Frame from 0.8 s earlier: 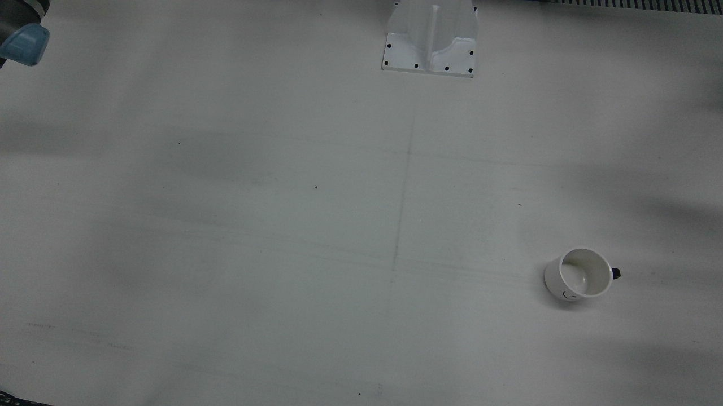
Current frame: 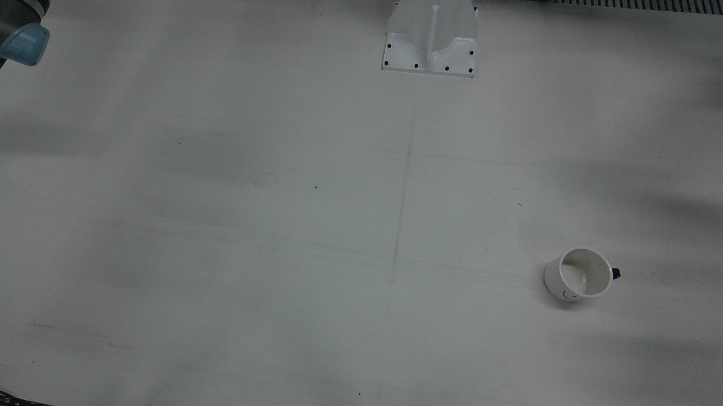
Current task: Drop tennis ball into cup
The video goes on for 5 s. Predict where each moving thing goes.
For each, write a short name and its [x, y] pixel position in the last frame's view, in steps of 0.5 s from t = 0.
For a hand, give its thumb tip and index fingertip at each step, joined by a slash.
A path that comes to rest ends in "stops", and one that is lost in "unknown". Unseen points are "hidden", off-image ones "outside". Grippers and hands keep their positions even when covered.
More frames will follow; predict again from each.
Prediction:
yellow tennis ball: hidden hidden hidden hidden hidden hidden hidden hidden hidden [721, 242] [687, 240]
robot hand: outside outside outside outside outside outside outside outside outside [673, 227]/[680, 246] [640, 224]/[644, 242]

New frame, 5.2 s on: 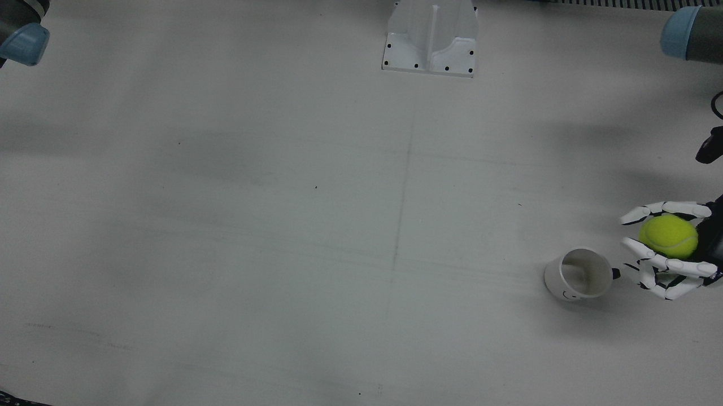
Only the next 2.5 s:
yellow tennis ball: [669, 239] [644, 234] [619, 248] [594, 266] [576, 279] [575, 280]
robot hand: [621, 222]/[624, 240] [599, 216]/[599, 234] [600, 217]/[602, 251] [607, 218]/[610, 272] [611, 219]/[616, 288] outside

